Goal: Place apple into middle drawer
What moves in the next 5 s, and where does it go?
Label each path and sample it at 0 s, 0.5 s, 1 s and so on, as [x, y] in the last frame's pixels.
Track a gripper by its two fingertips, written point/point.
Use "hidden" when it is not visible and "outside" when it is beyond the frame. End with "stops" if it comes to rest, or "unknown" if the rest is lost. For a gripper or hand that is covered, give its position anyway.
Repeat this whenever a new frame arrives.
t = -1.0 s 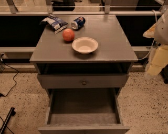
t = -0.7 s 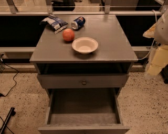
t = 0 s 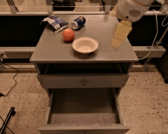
red apple: [69, 35] [69, 35] [69, 35] [69, 35] [69, 35] [69, 35] [68, 36] [67, 35] [67, 32] [61, 41] [63, 50]
robot gripper with yellow fingers: [114, 49]/[110, 14] [94, 43]/[93, 15] [75, 37]/[77, 16] [71, 37]/[73, 19] [66, 38]/[69, 24] [63, 41]/[66, 28] [63, 42]/[65, 30] [64, 41]/[65, 31] [64, 38]/[65, 28] [60, 48]/[60, 35] [62, 59]/[62, 43]

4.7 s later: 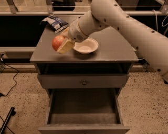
red apple: [60, 43] [64, 54] [69, 64] [74, 72] [80, 78] [87, 83] [95, 96] [100, 106] [100, 108] [98, 107] [96, 106]
robot gripper with yellow fingers: [59, 52]/[59, 37] [64, 62]/[63, 46] [69, 73]/[67, 56] [74, 81]/[72, 64] [80, 87]/[78, 70] [87, 92]/[85, 75] [94, 105]/[94, 88] [99, 114]/[98, 98] [99, 115]/[99, 101] [97, 113]/[97, 100] [95, 112]/[95, 99]

